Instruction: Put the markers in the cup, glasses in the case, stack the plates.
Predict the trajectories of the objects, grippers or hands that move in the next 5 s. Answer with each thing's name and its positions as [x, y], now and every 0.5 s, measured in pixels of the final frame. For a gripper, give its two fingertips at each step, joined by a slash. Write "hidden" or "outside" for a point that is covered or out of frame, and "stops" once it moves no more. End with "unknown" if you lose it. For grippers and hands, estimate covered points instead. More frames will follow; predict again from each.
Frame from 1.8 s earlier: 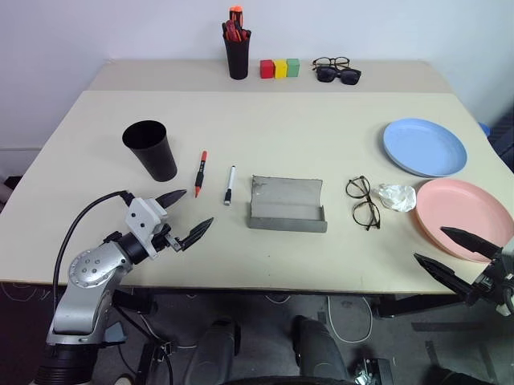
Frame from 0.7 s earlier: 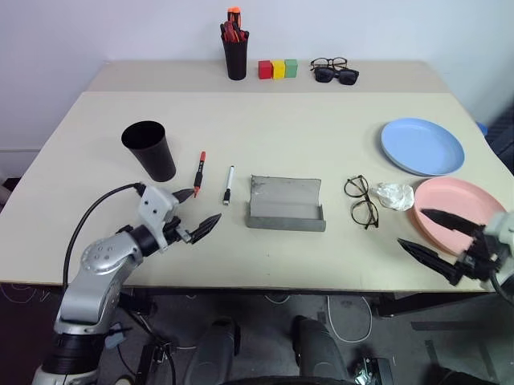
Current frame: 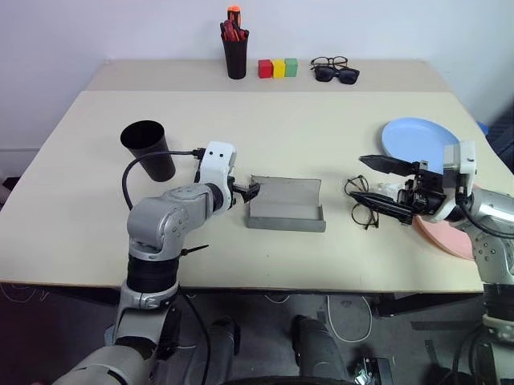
white marker with black cap: [229, 185] [228, 185] hidden [202, 44] [123, 73] hidden hidden [151, 152] stops
red and black marker: [199, 174] hidden [196, 175] [195, 175] [198, 174] [196, 175] hidden hidden hidden [243, 108] [205, 75]
left gripper: [212, 176]/[259, 186] [208, 180]/[247, 184] [218, 184]/[231, 185] [201, 79]/[209, 79] [123, 83]/[131, 82] [120, 110]/[150, 108] [150, 138]/[183, 138] [176, 163]/[206, 165] [185, 169]/[201, 171] [218, 135]/[226, 136] [200, 72]/[215, 74]
right gripper: [359, 158]/[349, 192] [355, 160]/[346, 194] [358, 164]/[347, 197] [360, 155]/[348, 187] [342, 132]/[331, 165] [338, 126]/[327, 158] [342, 127]/[328, 158] [346, 128]/[331, 158] [350, 131]/[333, 160] [356, 130]/[338, 159] [360, 125]/[341, 154]

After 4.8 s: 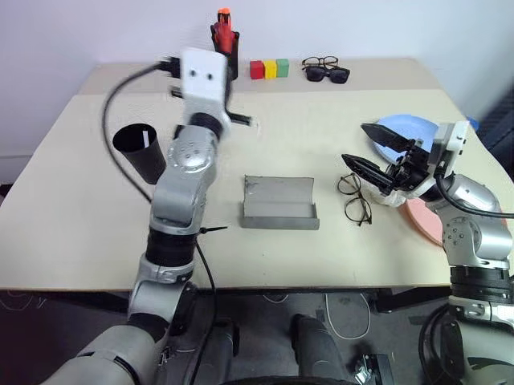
red and black marker: [224, 58] [175, 101] [127, 144] [133, 145] stops
gray glasses case: [279, 204] [281, 204] [283, 204] [280, 204] [282, 204] [282, 204] [285, 210] [290, 214] [287, 221] stops
left gripper: [219, 65]/[228, 67] [172, 82]/[195, 83] [124, 99]/[162, 99] [270, 162]/[284, 188] [275, 199]/[271, 225] [268, 214]/[268, 230] [269, 225]/[270, 236] [272, 231]/[274, 236] [270, 242]/[271, 248] [281, 210]/[284, 243] [283, 187]/[289, 224]
right gripper: [361, 125]/[341, 155] [360, 125]/[341, 153] [360, 124]/[341, 152] [408, 216]/[387, 241] [437, 243]/[408, 269] [441, 242]/[410, 267] [442, 233]/[411, 257] [443, 225]/[413, 249] [425, 217]/[398, 237] [410, 199]/[386, 217] [392, 194]/[372, 208]

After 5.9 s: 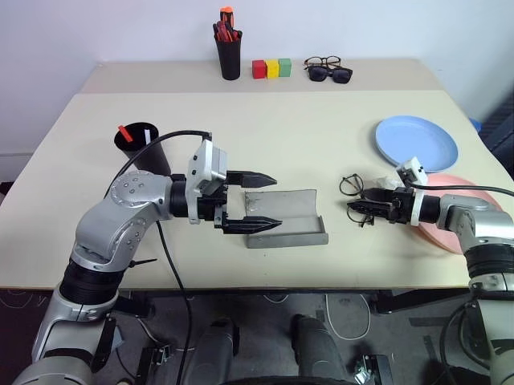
white marker with black cap: [151, 152] [149, 153] [148, 154] [147, 154] [150, 153] [161, 149] [151, 152] stops
red and black marker: [135, 144] [133, 145] [131, 146] [130, 146] [133, 145] [146, 141] [135, 144] stops
gray glasses case: [285, 219] [284, 219] [283, 219] [282, 219] [284, 219] [292, 221] [286, 222] [287, 229] [289, 234] stops
round dark-framed glasses: [358, 201] [354, 196] [327, 184] [292, 185] [289, 213] [296, 225] [288, 225] [288, 227] hidden hidden hidden
pink plate: [459, 215] [457, 213] [456, 213] [455, 212] [458, 214] [471, 222] [459, 215] [459, 215] [462, 217] [460, 215] [459, 212]
blue plate: [417, 144] [415, 144] [414, 143] [413, 143] [416, 144] [429, 150] [418, 145] stops
crumpled white tissue: [391, 191] [390, 190] [389, 190] [388, 190] [391, 191] [402, 197] [393, 192] stops
left gripper: [277, 182]/[283, 222] [272, 175]/[280, 213] [253, 174]/[263, 208] [233, 177]/[244, 209] [236, 170]/[249, 202] [260, 167]/[264, 173] [276, 168]/[277, 172] [276, 201]/[278, 204] [283, 217]/[284, 221] [315, 191]/[316, 223] [322, 176]/[328, 215]
right gripper: [360, 192]/[346, 204] [350, 191]/[346, 195] [328, 179]/[325, 183] [298, 178]/[295, 189] [302, 195]/[299, 222] [367, 229]/[352, 265] [413, 262]/[384, 294] [430, 256]/[398, 286] [441, 236]/[405, 260] [438, 223]/[405, 241] [426, 218]/[408, 228]

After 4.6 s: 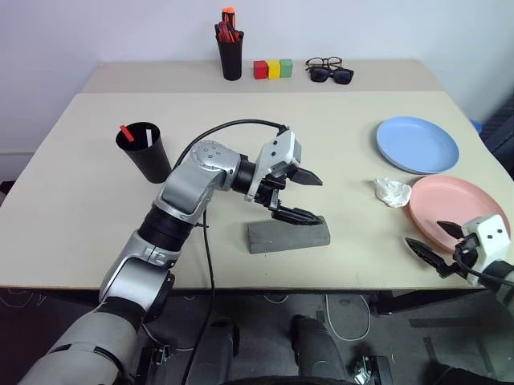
red and black marker: [135, 144] [135, 144] [135, 144] [130, 147] stops
pink plate: [459, 215] [459, 211] [467, 176] [447, 142] [423, 137] [412, 140] stops
blue plate: [418, 145] [417, 143] [415, 141] [410, 138] stops
crumpled white tissue: [393, 192] [393, 191] [394, 190] [393, 188] [391, 187] [391, 188] [389, 186] [393, 182] [416, 146] [426, 120] [395, 137]
left gripper: [323, 184]/[324, 222] [322, 175]/[328, 215] [316, 176]/[326, 214] [298, 179]/[312, 214] [285, 180]/[304, 212] [285, 179]/[305, 210] [292, 179]/[310, 211] [284, 179]/[302, 210] [279, 181]/[299, 211] [275, 182]/[296, 211] [272, 183]/[293, 211]
right gripper: [437, 221]/[405, 238] [426, 218]/[411, 226] [433, 188]/[425, 193] [414, 159]/[408, 164] [411, 131]/[398, 142] [425, 118]/[402, 136] [412, 177]/[393, 187] [390, 180]/[380, 184] [409, 145]/[400, 148] [429, 116]/[416, 120] [443, 122]/[413, 130]

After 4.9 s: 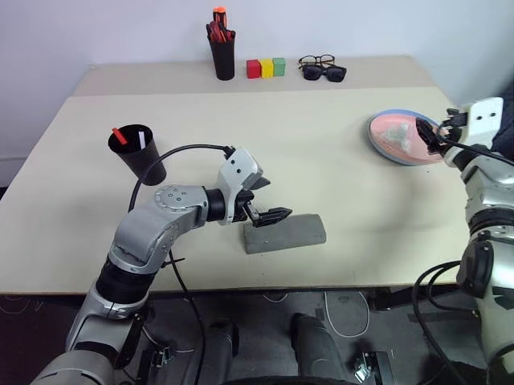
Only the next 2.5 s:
left gripper: [271, 182]/[292, 210] [275, 185]/[296, 213] [268, 184]/[290, 212] [264, 185]/[286, 212] stops
right gripper: [447, 110]/[415, 118] [423, 169]/[403, 180] [413, 151]/[391, 162] [409, 150]/[387, 161] [406, 152]/[384, 161] [412, 146]/[388, 156]

